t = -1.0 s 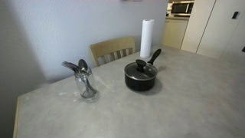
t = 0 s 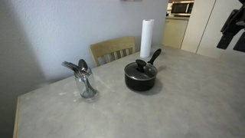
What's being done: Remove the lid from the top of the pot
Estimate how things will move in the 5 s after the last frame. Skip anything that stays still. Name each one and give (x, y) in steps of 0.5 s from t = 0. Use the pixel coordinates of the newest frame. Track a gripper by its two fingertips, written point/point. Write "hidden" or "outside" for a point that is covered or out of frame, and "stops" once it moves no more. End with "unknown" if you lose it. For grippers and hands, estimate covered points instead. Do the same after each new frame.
gripper: (221, 48)/(239, 51) (191, 44)/(194, 46) (179, 47)/(175, 51) (178, 47)/(174, 51) (172, 49)/(166, 54) (158, 52)/(149, 58) (150, 57)/(138, 63) (150, 57)/(137, 63) (150, 61)/(137, 66) (147, 63)/(135, 69) (146, 62)/(134, 67)

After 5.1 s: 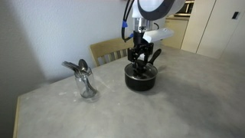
glass pot lid with black knob: (141, 70) (141, 70) (142, 69) (143, 66) (148, 59) (169, 55) (187, 55) (190, 63) (192, 69) stops
gripper: (145, 63)/(135, 68) (142, 65)/(137, 67) (143, 65)/(139, 67) (143, 61)/(138, 63) (147, 53)/(142, 55) (170, 49)/(167, 51) (187, 49)/(186, 52) (190, 55)/(190, 57) (191, 65)/(190, 68) (191, 64)/(190, 67) (192, 60)/(191, 66)

